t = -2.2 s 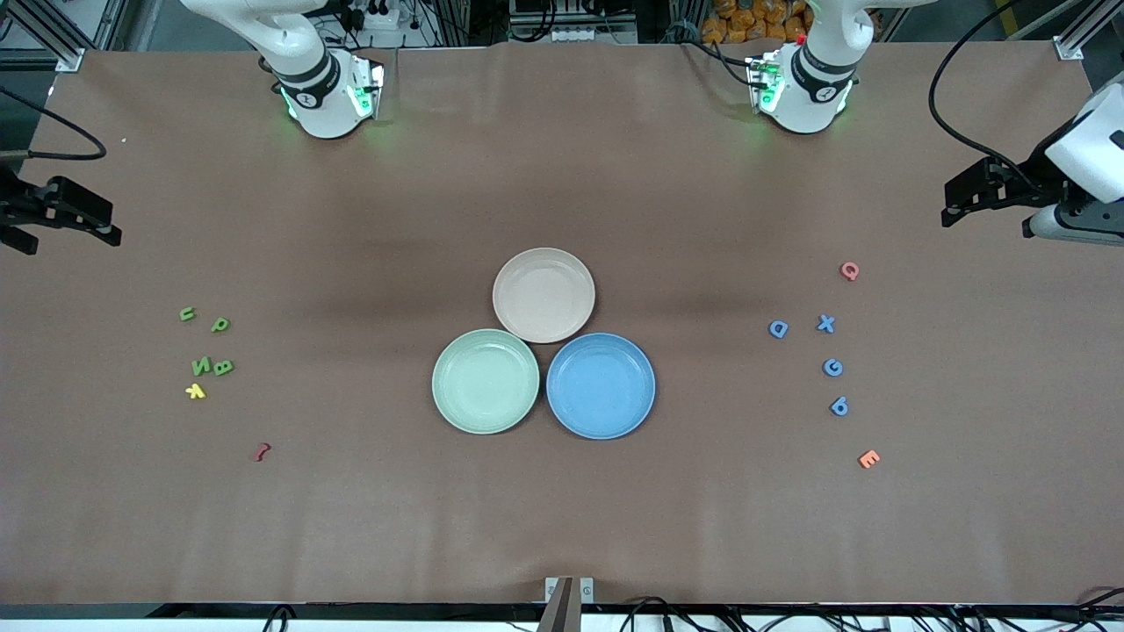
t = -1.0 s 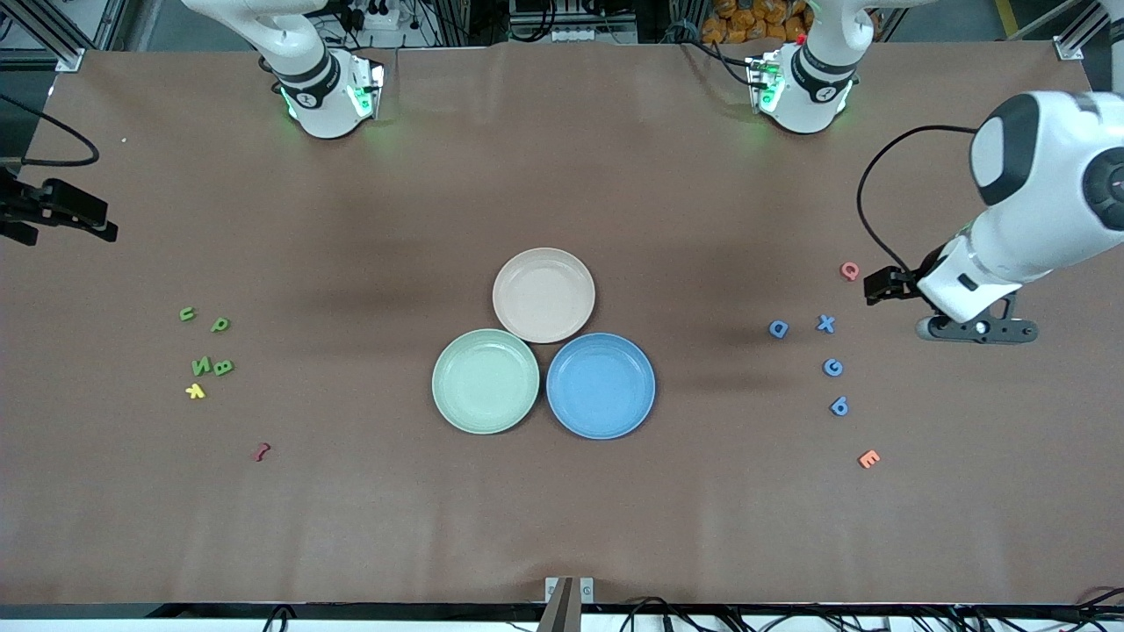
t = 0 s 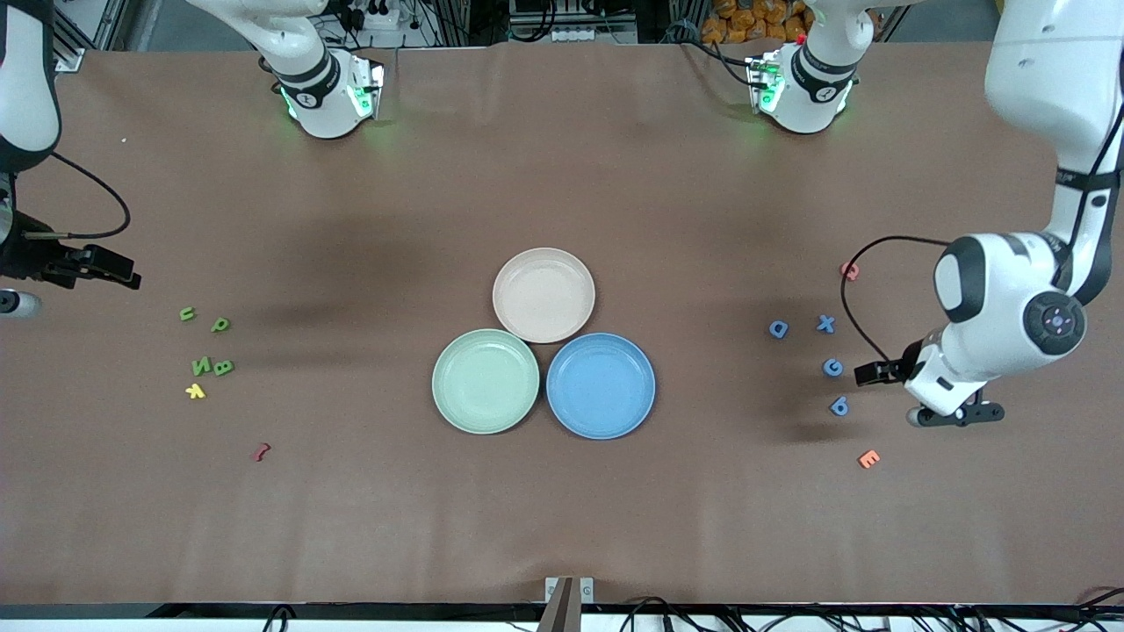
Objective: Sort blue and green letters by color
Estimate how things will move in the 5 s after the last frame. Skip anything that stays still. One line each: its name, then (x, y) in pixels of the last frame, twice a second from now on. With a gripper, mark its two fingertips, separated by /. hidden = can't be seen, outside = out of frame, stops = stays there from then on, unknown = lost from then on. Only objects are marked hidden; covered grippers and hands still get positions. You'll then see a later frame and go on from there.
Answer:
blue letter P: (840, 406) (840, 406) (840, 406) (840, 406) hidden hidden hidden hidden hidden hidden (588, 386)
robot's left gripper: (861, 382)/(910, 378) (834, 406)/(880, 403) (839, 408)/(886, 408) (830, 409)/(878, 410) (824, 409)/(869, 410) (832, 411)/(849, 411) (835, 418)/(851, 417) (772, 421)/(788, 417) (683, 398)/(699, 393) (597, 380)/(613, 376) (587, 385)/(609, 380)
robot's right gripper: (78, 283)/(137, 283) (80, 288)/(135, 289) (108, 289)/(160, 290) (135, 293)/(182, 294) (149, 303)/(192, 304) (167, 312)/(205, 314) (182, 318)/(217, 320) (187, 319)/(220, 321) (198, 323)/(230, 325) stops

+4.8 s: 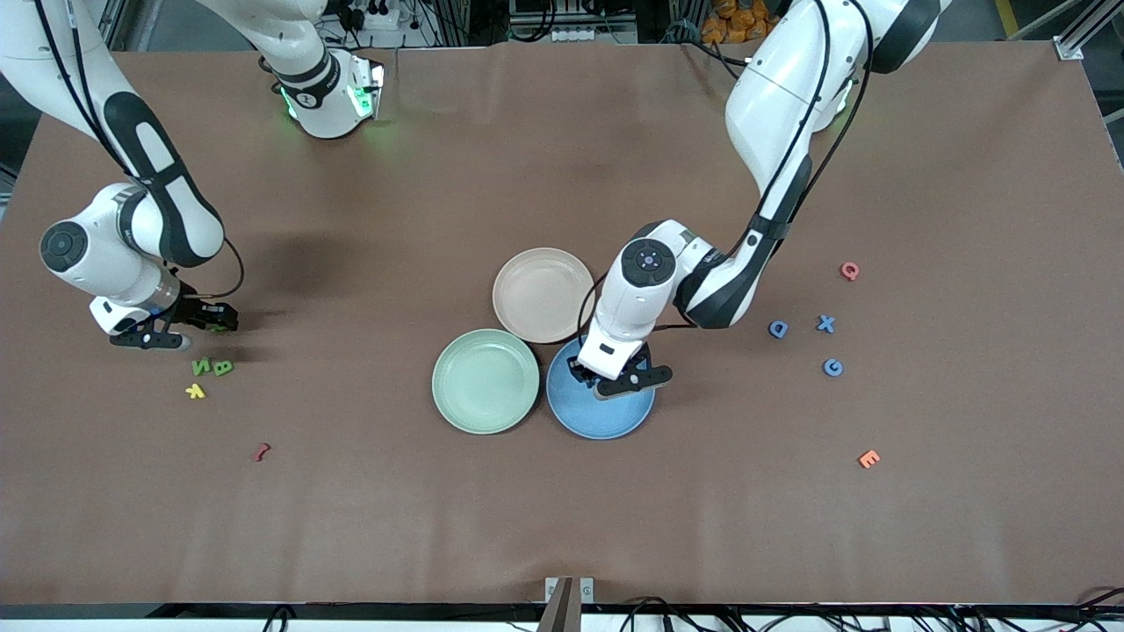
blue letter D: (778, 328) (778, 328) hidden hidden hidden (778, 328) (778, 328) (778, 328) (778, 329) (772, 338) (739, 354)
green letter P: (220, 325) (220, 325) (220, 325) (220, 325) hidden hidden hidden hidden hidden (474, 379) (474, 379)
robot's left gripper: (587, 383)/(603, 379) (588, 383)/(630, 375) (652, 376)/(702, 373) (732, 339)/(781, 354) (754, 320)/(797, 343) (764, 310)/(806, 332) (764, 306)/(806, 327) (760, 309)/(800, 330) (764, 316)/(791, 329) (770, 328)/(784, 333) (733, 350)/(748, 353)
robot's right gripper: (204, 325)/(234, 326) (206, 325)/(233, 326) (210, 325)/(234, 326) (217, 327)/(229, 327) (222, 329)/(234, 329) (255, 341)/(266, 342) (374, 352)/(386, 356) (443, 368)/(455, 374) (461, 375)/(473, 381) (444, 371)/(483, 389) (394, 365)/(442, 382)

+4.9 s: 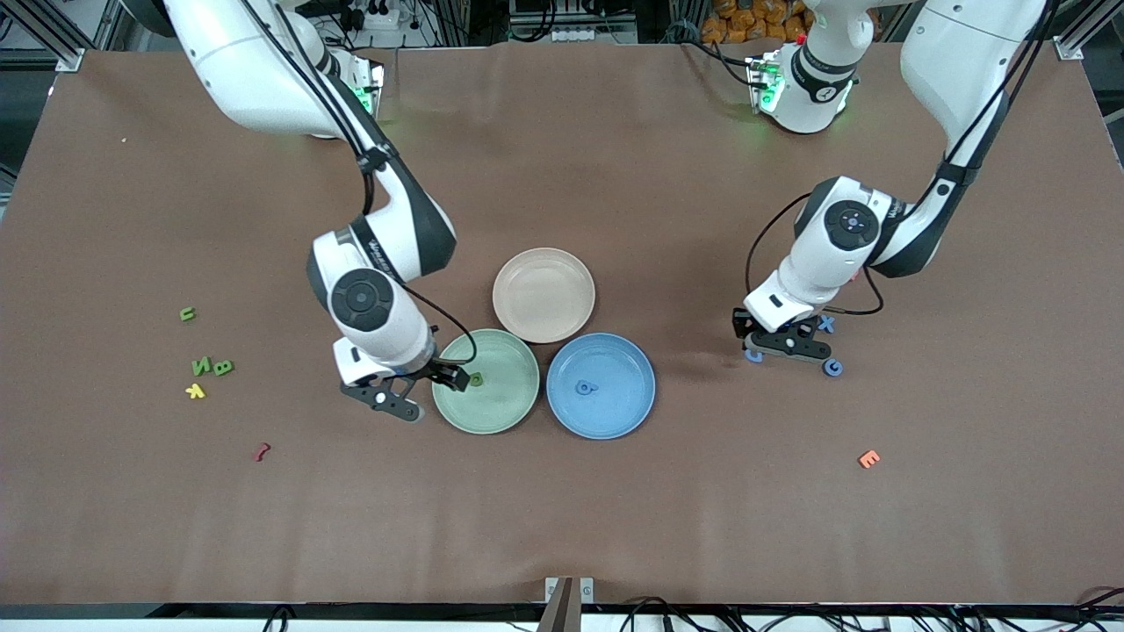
blue letter D: (753, 355) (682, 354) (631, 357) (618, 365) stops
robot's left gripper: (745, 347)/(760, 350) (664, 349)/(679, 349) (613, 350)/(628, 350) (601, 365)/(634, 363) (653, 365)/(700, 365) (738, 357)/(786, 360) (777, 322)/(823, 332) (811, 313)/(856, 326) (812, 311)/(856, 323) (811, 313)/(855, 325) (825, 325)/(841, 329)
robot's right gripper: (408, 366)/(454, 384) (314, 359)/(366, 370) (237, 351)/(291, 353) (170, 358)/(223, 346) (191, 369)/(240, 350) (195, 375)/(238, 353) (201, 378)/(239, 356) (206, 378)/(241, 357) (204, 376)/(238, 357) (209, 374)/(240, 355) (215, 374)/(244, 357)

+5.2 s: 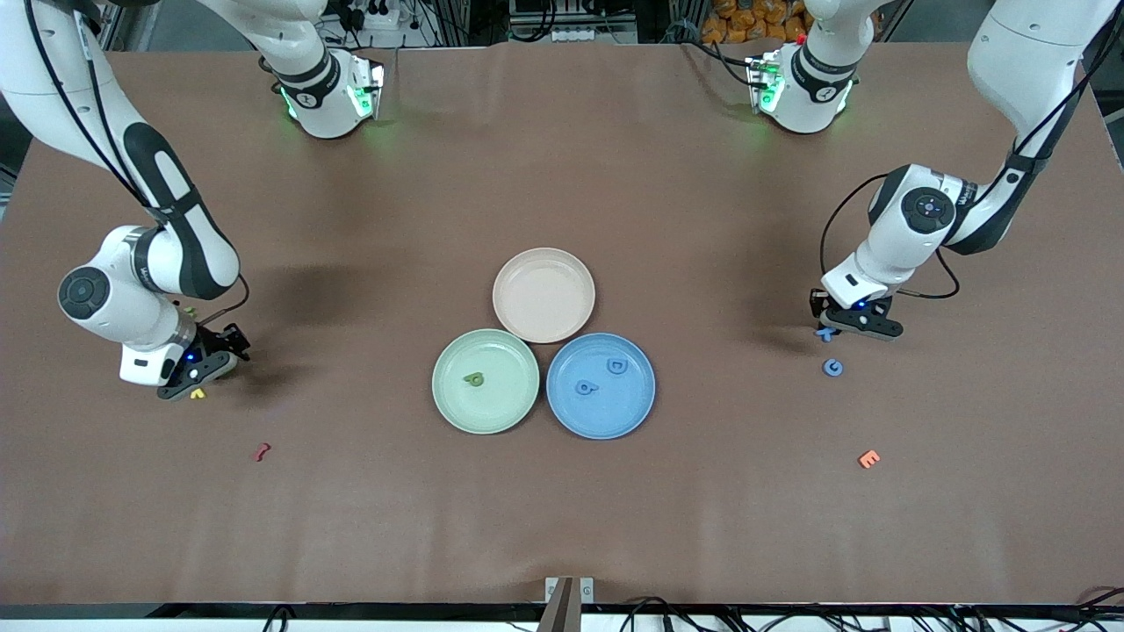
blue letter X: (825, 334) (794, 348) (701, 344) (622, 346) (583, 351) (583, 362) stops
green letter B: (228, 367) (228, 367) (230, 367) (237, 370) hidden hidden (446, 363) (485, 363) stops
robot's left gripper: (822, 328)/(836, 331) (787, 343)/(801, 345) (694, 339)/(708, 339) (620, 341)/(634, 339) (580, 345)/(593, 343) (573, 357)/(603, 351) (608, 374)/(654, 370) (666, 368)/(713, 370) (769, 360)/(816, 370) (827, 362)/(875, 370) (818, 365)/(863, 374)
robot's right gripper: (216, 374)/(244, 357) (218, 373)/(244, 357) (224, 371)/(239, 361) (227, 374)/(242, 365) (272, 381)/(288, 374) (355, 377)/(371, 376) (432, 369)/(449, 372) (465, 367)/(492, 375) (398, 379)/(445, 390) (254, 375)/(303, 374) (187, 375)/(235, 366)

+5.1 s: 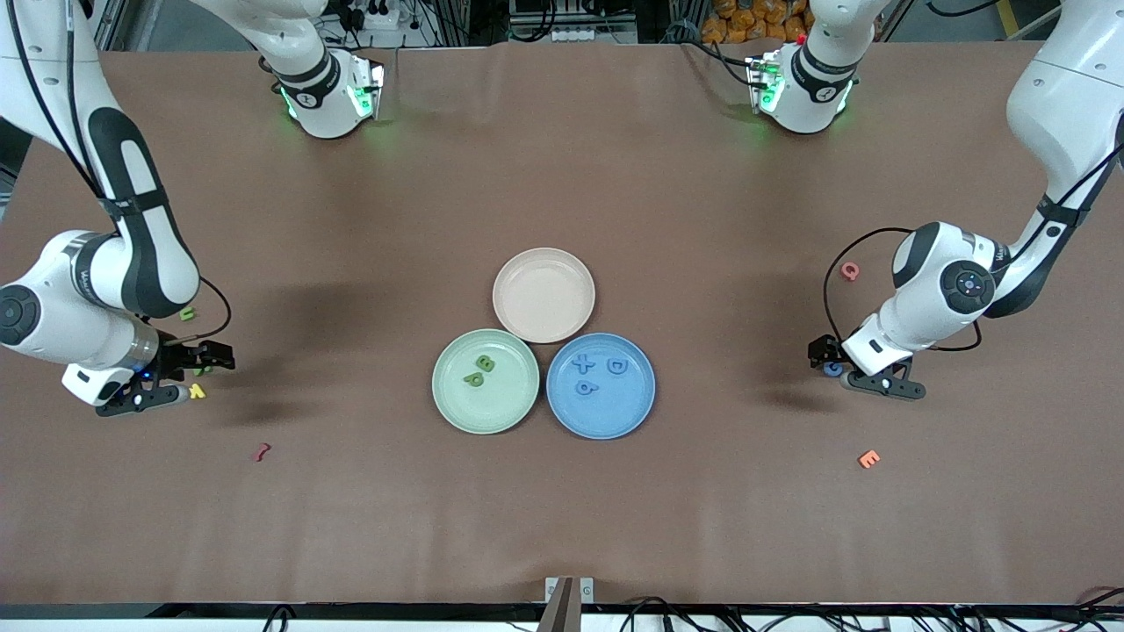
blue letter G: (832, 367) (832, 367) (832, 369) (829, 379) (835, 384) (811, 387) (762, 391) (676, 388) (637, 385) (629, 389) (630, 391)
green letter N: (200, 365) (200, 365) (200, 365) (200, 365) (203, 366) (238, 372) (292, 381) (407, 376) (469, 377) (479, 384) (485, 394)
robot's left gripper: (815, 365)/(860, 374) (813, 363)/(857, 372) (821, 368)/(844, 373) (816, 376)/(834, 379) (832, 382)/(851, 384) (820, 383)/(839, 384) (751, 390)/(769, 388) (666, 389)/(683, 384) (626, 382)/(643, 377) (622, 395)/(653, 386) (680, 408)/(727, 399)
robot's right gripper: (183, 375)/(231, 364) (173, 374)/(216, 360) (172, 370)/(212, 355) (185, 368)/(220, 355) (196, 366)/(211, 361) (213, 368)/(228, 363) (286, 377)/(301, 375) (402, 371)/(417, 374) (470, 365)/(485, 370) (462, 365)/(491, 377) (418, 365)/(460, 381)

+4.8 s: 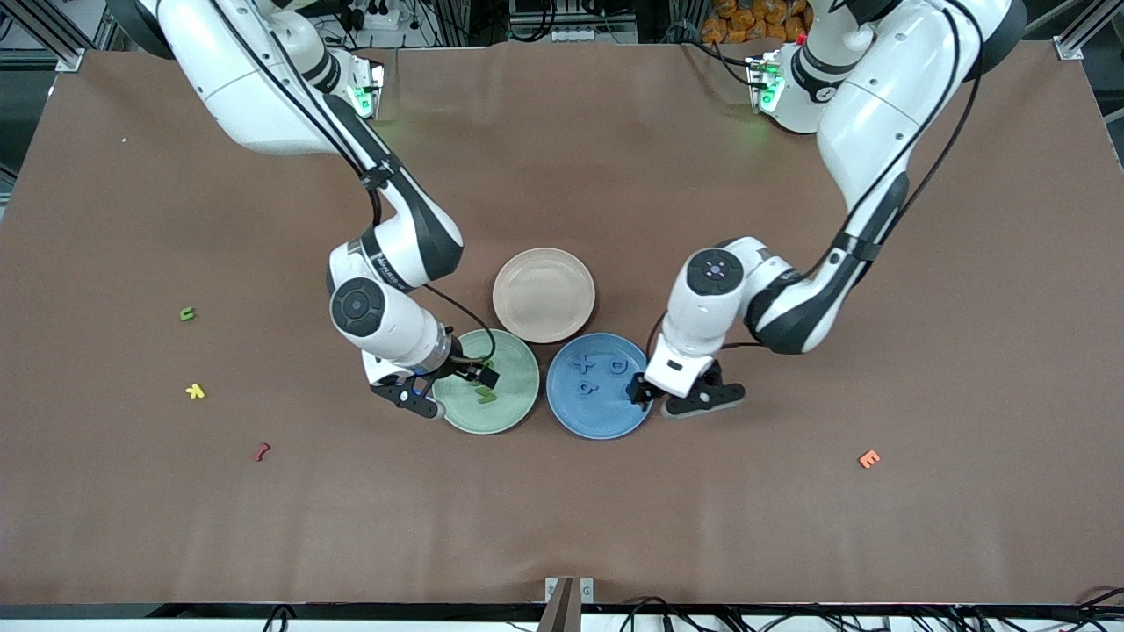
robot's left gripper: (644, 407)/(689, 396) (731, 408)/(780, 397) (786, 371)/(838, 363) (817, 328)/(872, 323) (890, 308)/(950, 300) (951, 278)/(1019, 268) (954, 246)/(1028, 248) (979, 244)/(1055, 245) (980, 249)/(1055, 250) (964, 256)/(1038, 258) (967, 256)/(1041, 258)
robot's right gripper: (449, 364)/(490, 381) (333, 356)/(377, 363) (218, 324)/(266, 319) (157, 313)/(204, 304) (144, 309)/(186, 300) (158, 309)/(193, 301) (165, 313)/(197, 305) (171, 315)/(198, 307) (177, 316)/(195, 311) (180, 317)/(194, 313) (181, 324)/(194, 320)

